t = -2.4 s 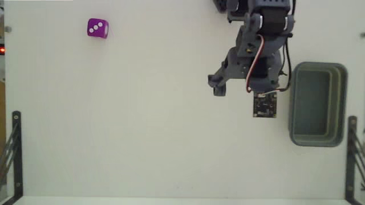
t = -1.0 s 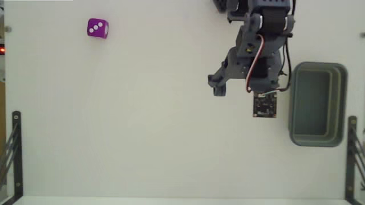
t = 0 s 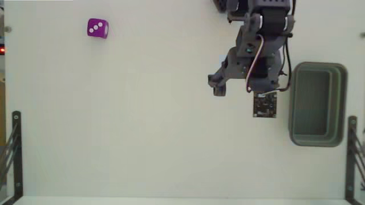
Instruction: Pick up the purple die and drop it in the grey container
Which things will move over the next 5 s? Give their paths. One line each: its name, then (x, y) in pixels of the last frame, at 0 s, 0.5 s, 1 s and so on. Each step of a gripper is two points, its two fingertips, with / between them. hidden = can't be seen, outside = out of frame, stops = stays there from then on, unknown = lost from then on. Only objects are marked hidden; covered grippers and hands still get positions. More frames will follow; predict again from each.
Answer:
gripper: (248, 84)/(246, 38) (248, 84)/(246, 38) (234, 83)/(240, 38) (214, 78)/(231, 36) (196, 69)/(222, 32) (180, 56)/(214, 27) (166, 40)/(207, 20) (158, 25)/(203, 13) (158, 25)/(202, 13) (155, 17)/(201, 9) (153, 13)/(200, 8)

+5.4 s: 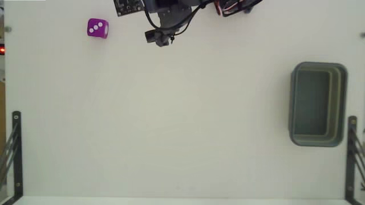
gripper: (153, 13)/(200, 8) (153, 13)/(200, 7) (153, 11)/(200, 7) (151, 12)/(198, 7) (141, 17)/(189, 11) (129, 21)/(178, 15) (117, 26)/(165, 20) (106, 30)/(155, 24) (98, 33)/(147, 26) (98, 33)/(147, 26) (96, 33)/(144, 27)

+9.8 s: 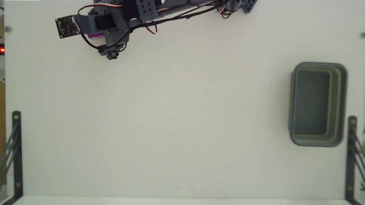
gripper: (101, 35)/(141, 30) (101, 35)/(139, 31) (100, 35)/(137, 31) (100, 35)/(134, 31) (100, 35)/(132, 31) (100, 35)/(130, 32) (100, 35)/(128, 32) (100, 36)/(126, 33) (100, 35)/(123, 33) (100, 36)/(121, 33) (99, 36)/(119, 33)

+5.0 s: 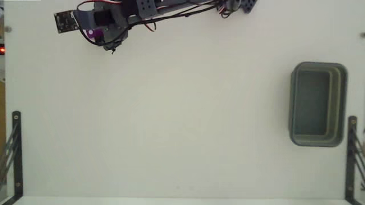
purple die: (95, 28) (95, 28) (95, 28) (95, 28) (95, 28) (98, 31) (96, 32) (92, 31) (89, 30) (88, 30) (86, 29)
gripper: (99, 36)/(119, 33) (99, 36)/(117, 34) (99, 36)/(116, 34) (99, 36)/(115, 34) (100, 36)/(115, 34) (100, 35)/(116, 33) (99, 35)/(115, 33) (95, 34)/(112, 32) (92, 33)/(109, 31) stops

